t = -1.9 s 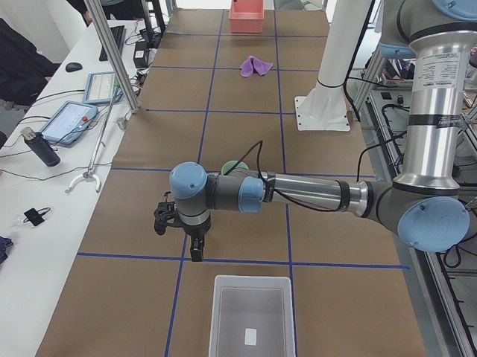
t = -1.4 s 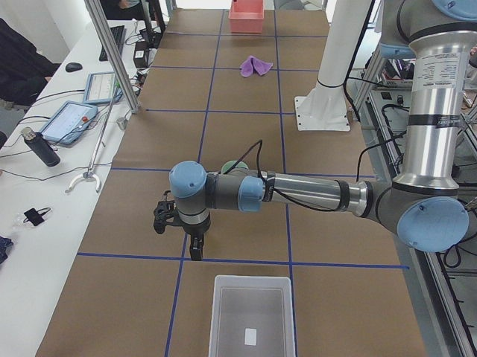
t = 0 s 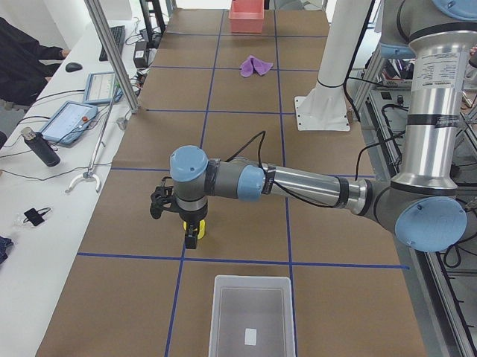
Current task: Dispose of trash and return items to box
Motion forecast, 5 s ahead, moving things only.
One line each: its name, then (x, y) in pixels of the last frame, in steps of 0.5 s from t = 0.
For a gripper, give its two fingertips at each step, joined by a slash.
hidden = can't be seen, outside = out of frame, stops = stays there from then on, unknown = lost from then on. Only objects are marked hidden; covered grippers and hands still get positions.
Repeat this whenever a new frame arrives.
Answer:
robot's left gripper: (193, 246)/(197, 220) (196, 247)/(200, 221) (195, 239)/(197, 214) (192, 241)/(191, 216) (183, 249)/(180, 225) (185, 245)/(182, 222) (191, 246)/(189, 224) (196, 244)/(195, 229) (200, 233)/(200, 232) (197, 221)/(197, 220) (190, 235)/(190, 235)
robot's right gripper: (235, 1)/outside (234, 0)/outside (234, 0)/outside outside (234, 0)/outside outside outside (234, 0)/outside (234, 0)/outside (233, 0)/outside (231, 11)/(231, 6)

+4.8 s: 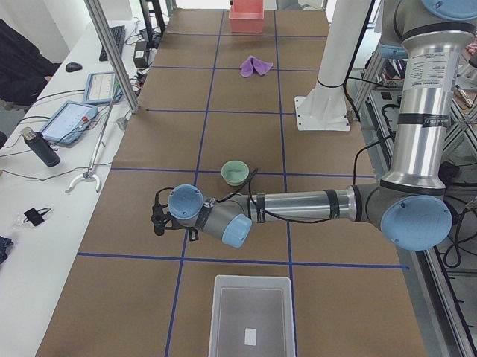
robot's left gripper: (193, 225)/(193, 224) (193, 254)/(193, 253) (217, 297)/(218, 296) (255, 314)/(255, 313) (262, 313)/(262, 312) (257, 314)/(257, 313) (249, 322)/(250, 303) (230, 300)/(233, 270) (206, 273)/(209, 244) (185, 249)/(186, 220) (178, 228)/(178, 201)
robot's right gripper: (232, 5)/outside (230, 17)/(231, 11) (233, 29)/(234, 23) (236, 35)/(237, 28) (237, 36)/(238, 29) (237, 37)/(238, 30) (238, 38)/(239, 31) (238, 41)/(239, 33) (241, 50)/(243, 42) (246, 61)/(249, 53) (249, 65)/(252, 58)

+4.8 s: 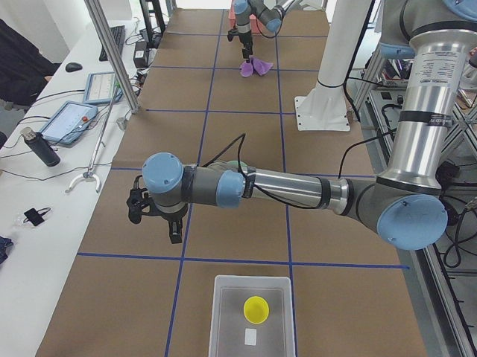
light green bowl: (235, 173) (235, 173) (235, 173) (235, 173) (235, 173) (234, 172) (231, 172) (229, 170) (231, 163) hidden hidden
purple cloth: (256, 66) (249, 57) (242, 48) (237, 36) (236, 18) (235, 6) hidden hidden hidden hidden (252, 3)
robot's left gripper: (178, 236)/(178, 208) (182, 220)/(182, 196) (193, 199)/(191, 178) (214, 186)/(212, 167) (231, 188)/(229, 170) (234, 189)/(232, 173) (232, 187)/(231, 178) (230, 183)/(230, 182) (232, 176)/(232, 175) (235, 163)/(235, 162) (223, 157)/(223, 157)
robot's right gripper: (248, 64)/(251, 56) (250, 64)/(251, 61) (243, 52)/(243, 51) (235, 29)/(235, 28) (234, 8)/(234, 8) outside outside outside outside outside outside

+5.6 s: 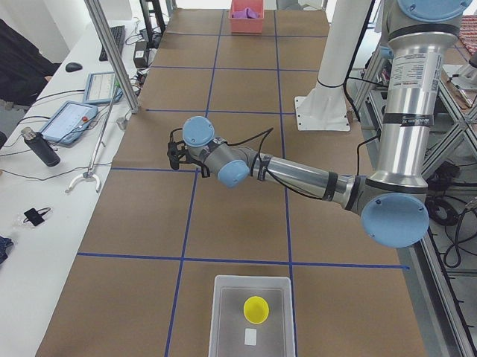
light green bowl: hidden hidden hidden (233, 304) (243, 334) (248, 344) (252, 352) (255, 356) stops
robot's left gripper: (205, 167)/(205, 166) (205, 209)/(205, 209) (227, 282)/(227, 281) (244, 330)/(244, 329) outside outside outside/(243, 354) (195, 320)/(196, 282) (183, 240)/(192, 213) (191, 237)/(196, 211) (195, 246)/(199, 220)
robot's right gripper: outside outside outside (235, 3)/outside (236, 6)/(238, 1) (236, 6)/(238, 1) (236, 6)/(238, 0) (238, 5)/(240, 0) (241, 5)/outside stops

